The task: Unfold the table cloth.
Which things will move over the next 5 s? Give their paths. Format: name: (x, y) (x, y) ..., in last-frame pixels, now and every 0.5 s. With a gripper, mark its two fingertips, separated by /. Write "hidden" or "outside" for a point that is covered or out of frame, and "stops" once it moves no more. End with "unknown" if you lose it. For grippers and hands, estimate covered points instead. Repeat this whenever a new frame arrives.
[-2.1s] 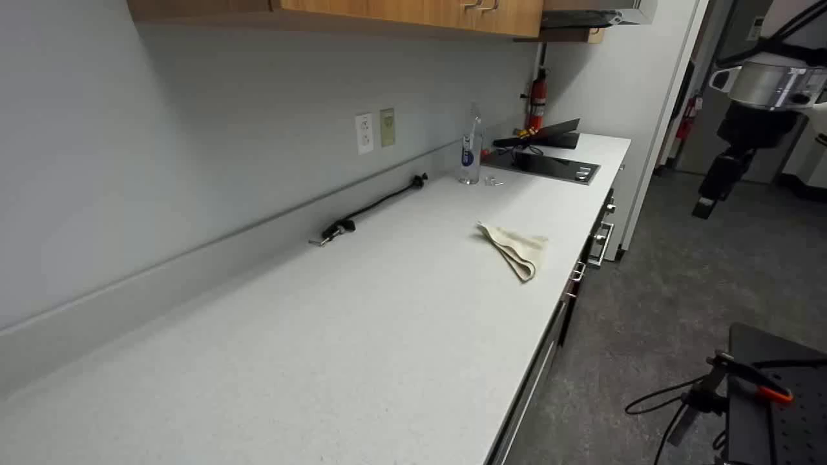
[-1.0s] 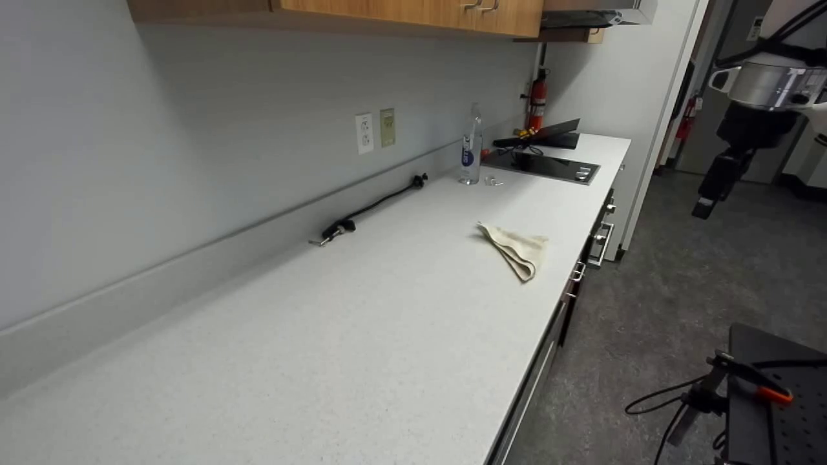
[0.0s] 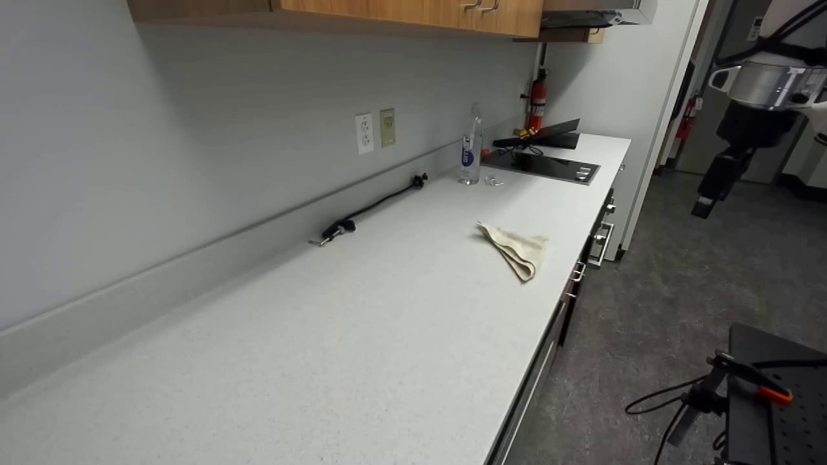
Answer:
gripper: (717, 196)/(700, 213) (704, 193)/(688, 211) (644, 188)/(627, 206) (604, 193)/(585, 211) (602, 192)/(584, 210) (569, 197)/(550, 216) (541, 217)/(523, 237) (538, 219)/(520, 239) (536, 224)/(516, 244) (527, 228)/(506, 248) (537, 226)/(517, 246)

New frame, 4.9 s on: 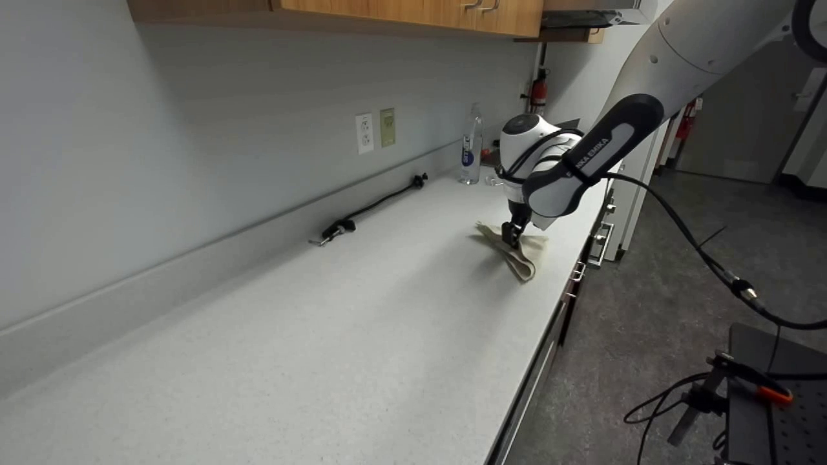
cream table cloth: (517, 249) (519, 247) (519, 245) (510, 241) (500, 238) (495, 236) (491, 234) (489, 226) (510, 239) (518, 252) (505, 254)
gripper: (536, 226)/(516, 246) (535, 231)/(524, 243) (531, 232)/(530, 233) (516, 219)/(516, 220) (509, 206)/(509, 207) (507, 204)/(507, 205) (499, 197)/(499, 198) (499, 185)/(499, 186) (529, 206)/(529, 207) (528, 219)/(528, 220) (518, 210)/(518, 211)

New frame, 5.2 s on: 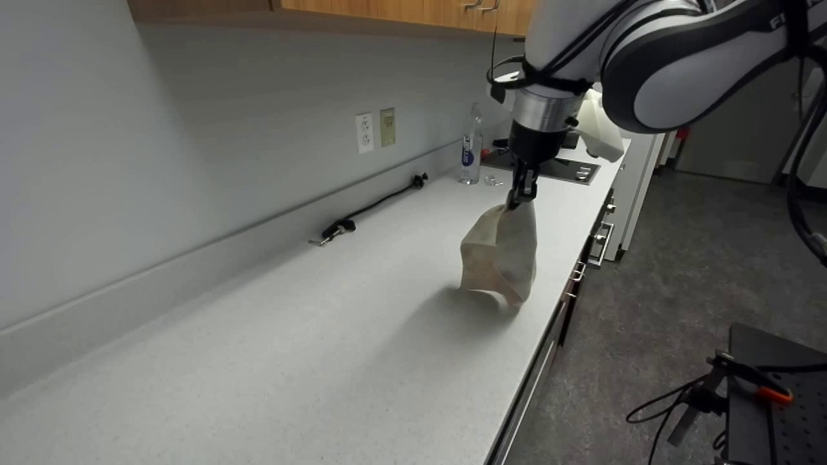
cream table cloth: (500, 254) (494, 240) (502, 233) (514, 249) (502, 263) (485, 276) (475, 268) (467, 257) (473, 271) (476, 271) (480, 270)
gripper: (514, 206)/(514, 206) (511, 184)/(511, 184) (517, 191)/(517, 192) (521, 222)/(521, 222) (500, 249)/(500, 250) (497, 239)/(497, 239) (489, 212)/(489, 212) (476, 219)/(476, 219) (494, 243)/(493, 243) (523, 233)/(512, 238) (526, 219)/(501, 235)

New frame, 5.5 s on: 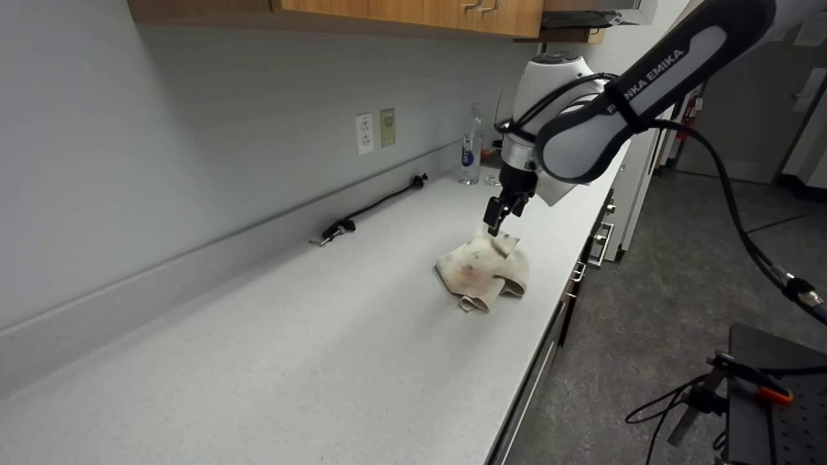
gripper: (515, 214)/(493, 233) (499, 232)/(489, 243) (475, 251)/(475, 252) (469, 266)/(469, 266) (460, 269)/(460, 270) (442, 264)/(442, 264) (428, 249)/(428, 249) (426, 238)/(426, 239) (447, 255)/(447, 255) (456, 273)/(456, 273) (451, 280)/(451, 280)

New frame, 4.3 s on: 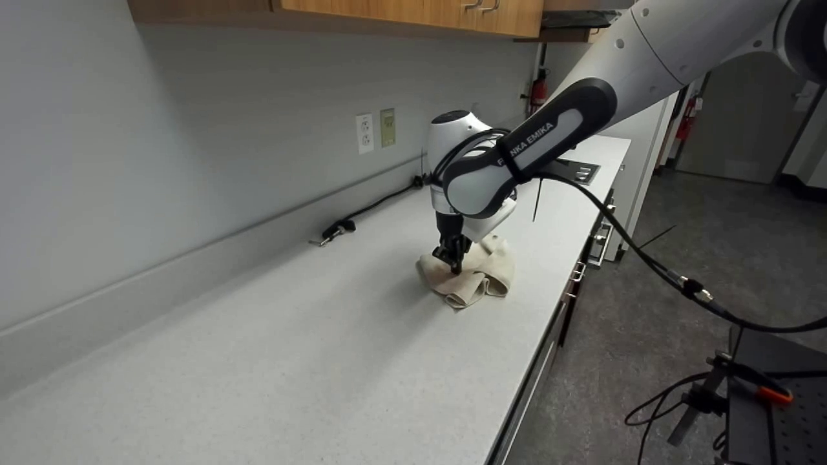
cream table cloth: (468, 270) (468, 270) (467, 270) (463, 265) (461, 261) stops
gripper: (457, 270)/(457, 270) (452, 279)/(452, 279) (449, 279)/(449, 279) (439, 267)/(439, 267) (432, 251)/(432, 252) (431, 241)/(431, 242) (434, 244)/(434, 244) (435, 238)/(434, 238) (463, 247)/(462, 248) (485, 249)/(470, 260) (488, 245)/(463, 262)

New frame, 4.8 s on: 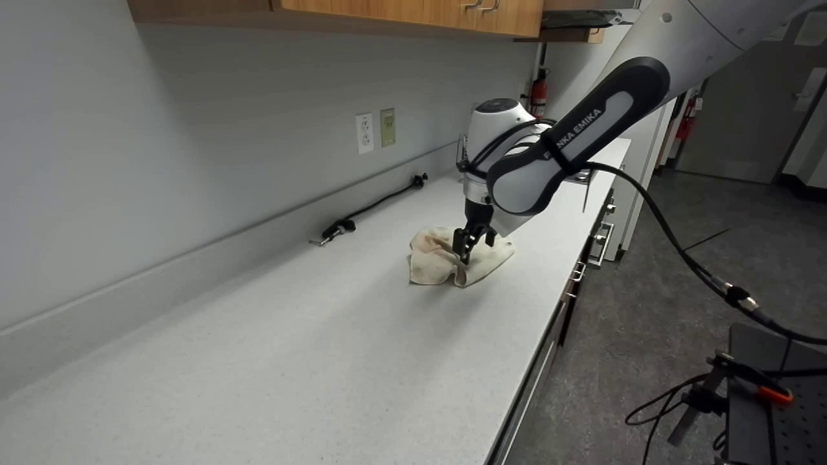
cream table cloth: (459, 256) (459, 256) (459, 256) (459, 256) (459, 256) (461, 256) (466, 260) (476, 263) (484, 265) stops
gripper: (488, 245)/(466, 262) (489, 247)/(463, 264) (492, 253)/(465, 270) (488, 258)/(460, 275) (490, 249)/(462, 267) (502, 241)/(474, 259) (523, 255)/(495, 273) (537, 256)/(510, 277) (561, 240)/(534, 265) (575, 240)/(550, 268) (568, 220)/(547, 247)

